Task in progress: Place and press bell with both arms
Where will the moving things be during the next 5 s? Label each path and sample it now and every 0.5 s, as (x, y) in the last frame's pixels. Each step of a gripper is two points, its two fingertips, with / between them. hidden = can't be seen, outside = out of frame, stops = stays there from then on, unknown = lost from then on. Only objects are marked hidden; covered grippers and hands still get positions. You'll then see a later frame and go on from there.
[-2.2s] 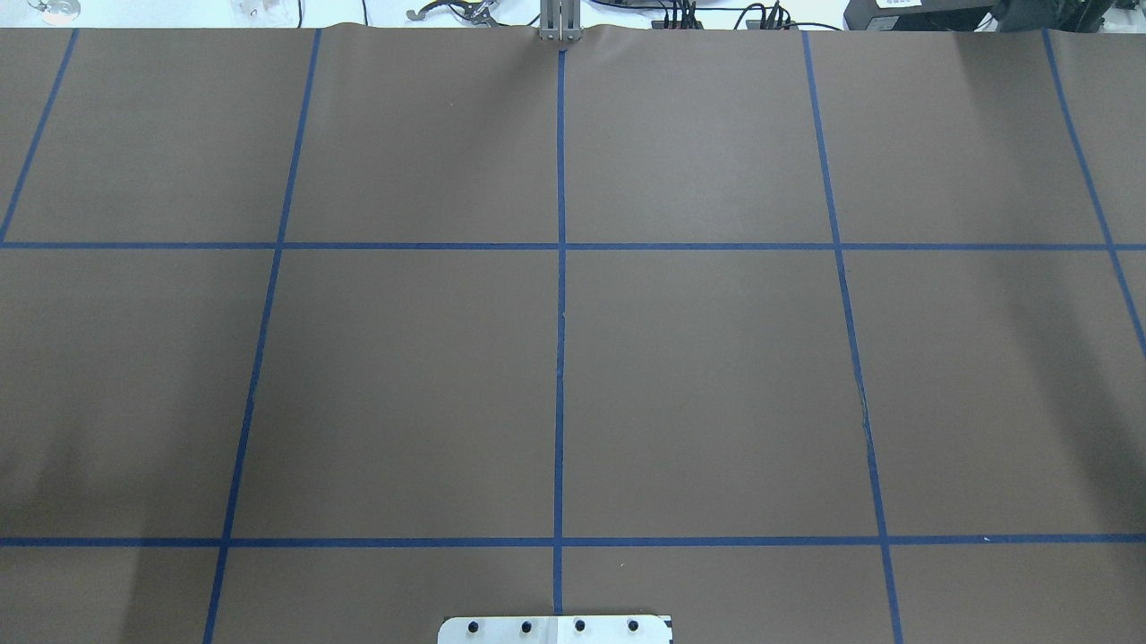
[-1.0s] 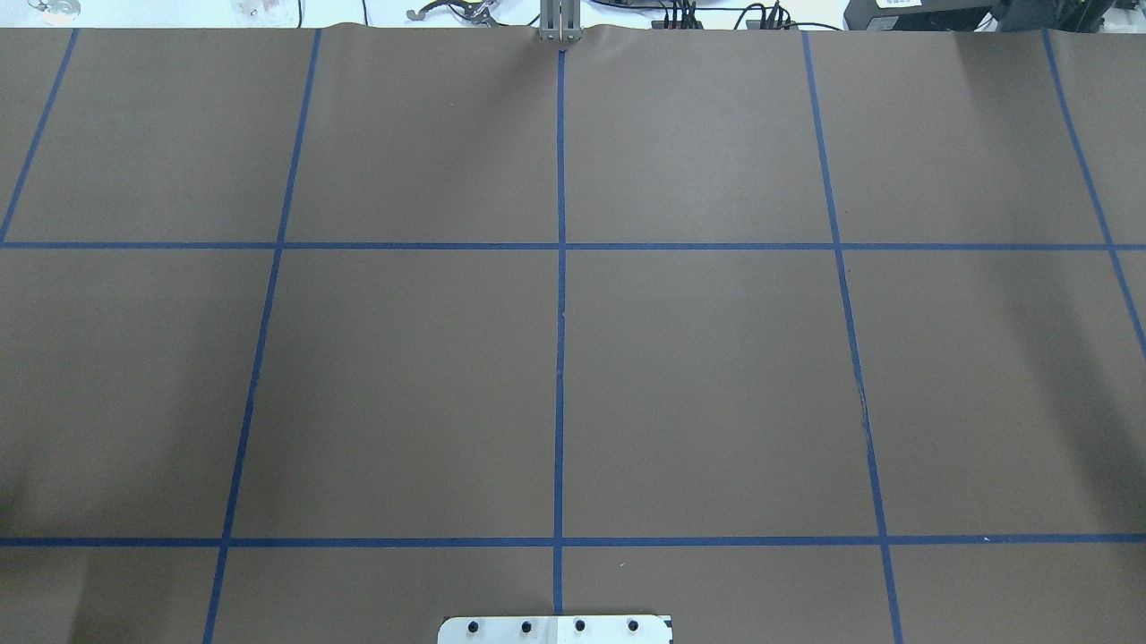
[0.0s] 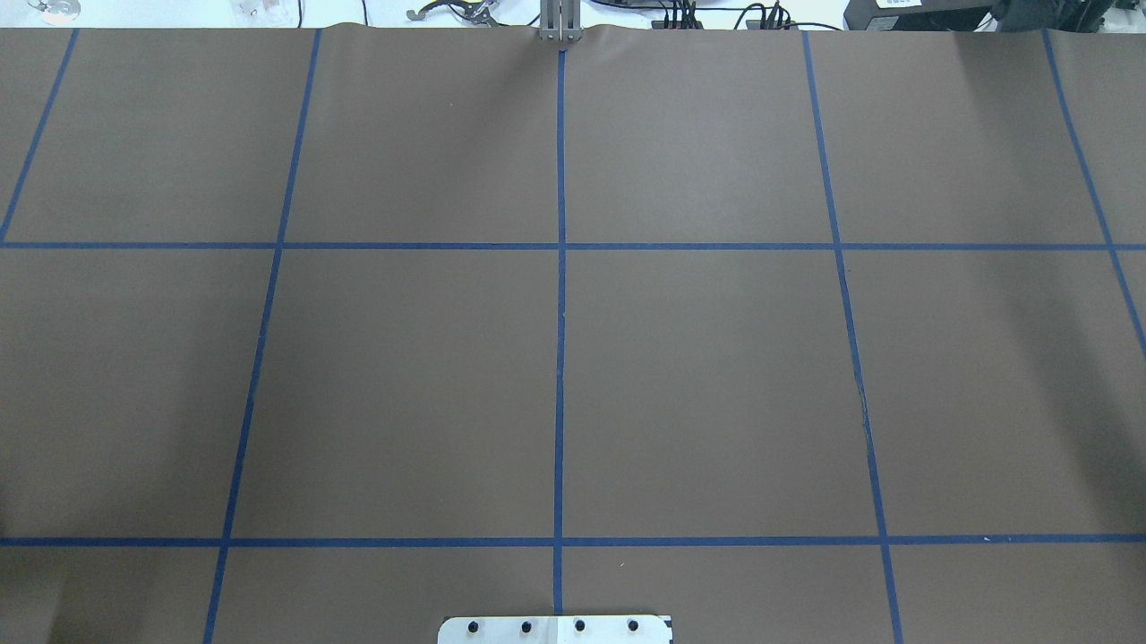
light blue bell: hidden hidden hidden hidden hidden hidden hidden (283, 178) (423, 204) (542, 229) (549, 249)
robot's left gripper: outside outside outside outside outside outside (106, 173)/(163, 163) (304, 164)/(352, 163) (480, 200)/(523, 204) (537, 217)/(578, 223) (545, 227)/(585, 233)

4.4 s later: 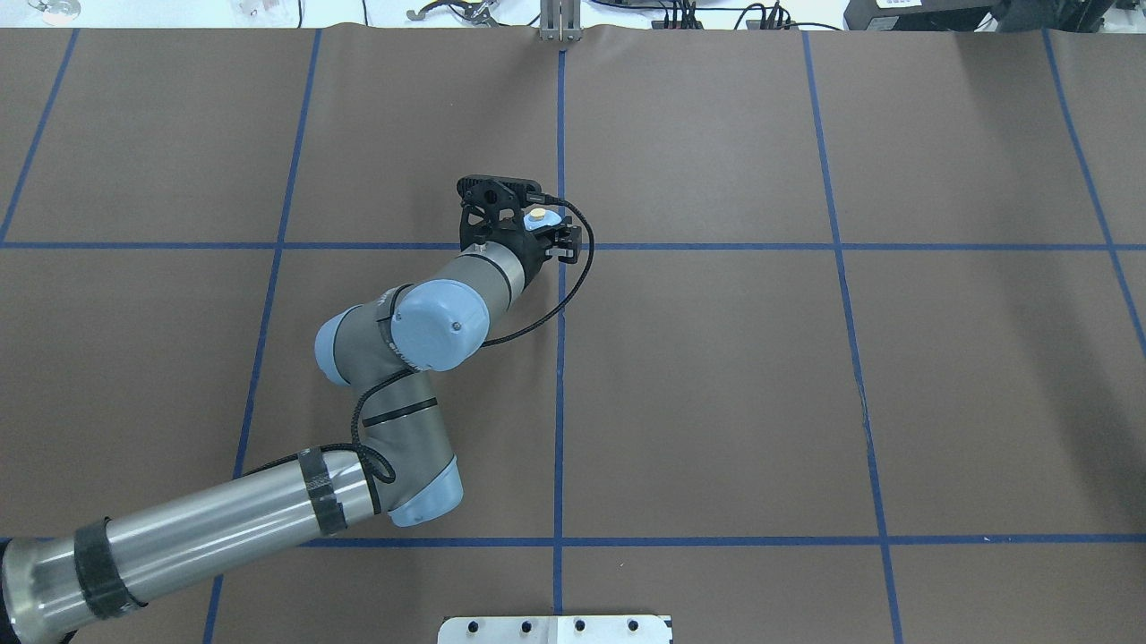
light blue bell: (541, 225) (548, 246) (555, 266) (559, 276) stops
robot's left gripper: (531, 216)/(572, 222) (545, 225)/(585, 231) (544, 234)/(597, 242) (555, 220)/(615, 229) (488, 144)/(548, 154) (319, 114)/(379, 131) (152, 134)/(214, 158) (45, 166)/(109, 191) outside outside outside
robot's right gripper: outside outside outside outside (1138, 176)/outside (891, 138)/(962, 137) (696, 150)/(746, 155) (615, 209)/(615, 209) (570, 232)/(570, 232) (556, 248)/(556, 248) (554, 259)/(554, 259)

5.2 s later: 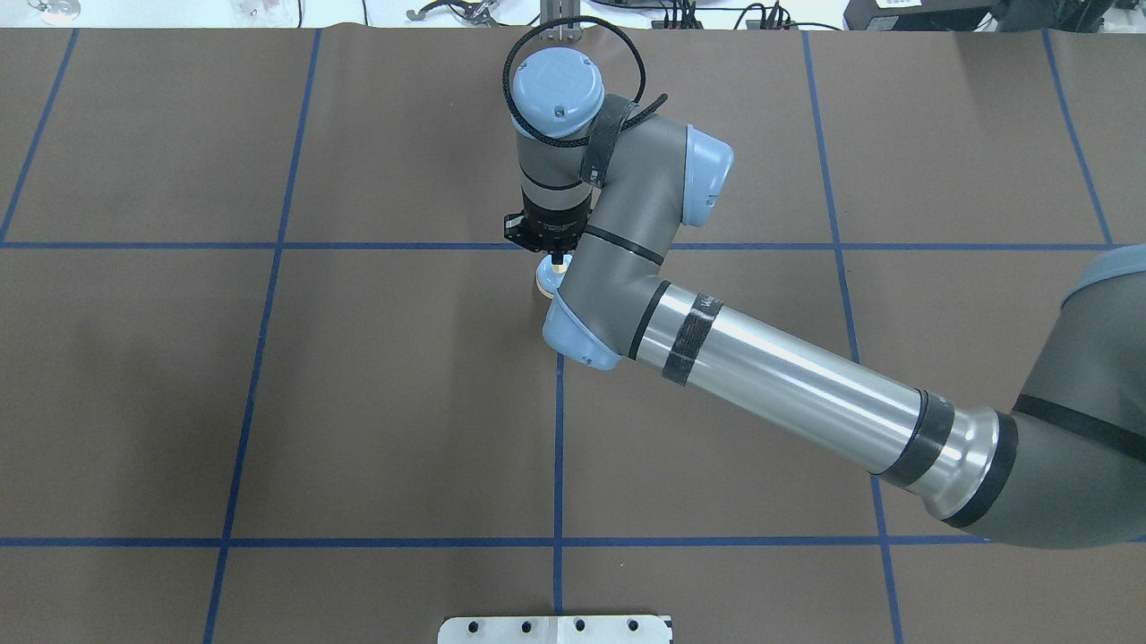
robot's right gripper: (556, 262)/(556, 262) (563, 265)/(563, 265) (564, 265)/(564, 265) (565, 266)/(565, 266) (564, 265)/(564, 265) (562, 265)/(562, 265) (562, 268)/(562, 268) (561, 269)/(561, 269) (568, 232)/(568, 232) (686, 209)/(725, 208) (898, 195)/(964, 179)

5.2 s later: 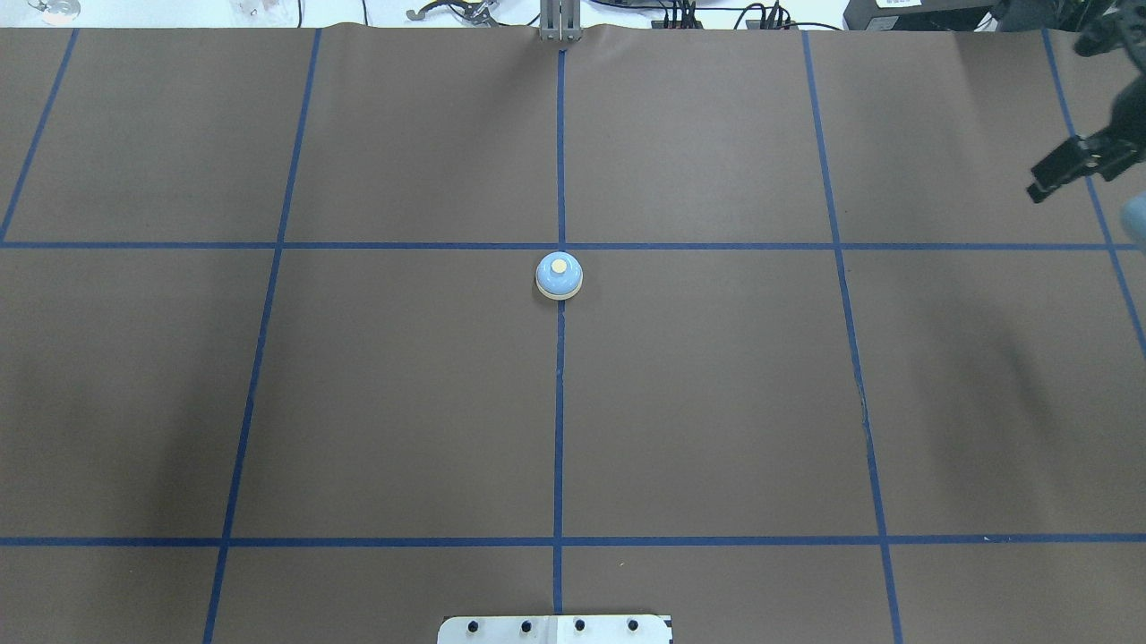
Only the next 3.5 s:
robot's right gripper: (1037, 203)/(1101, 183) outside outside outside stops

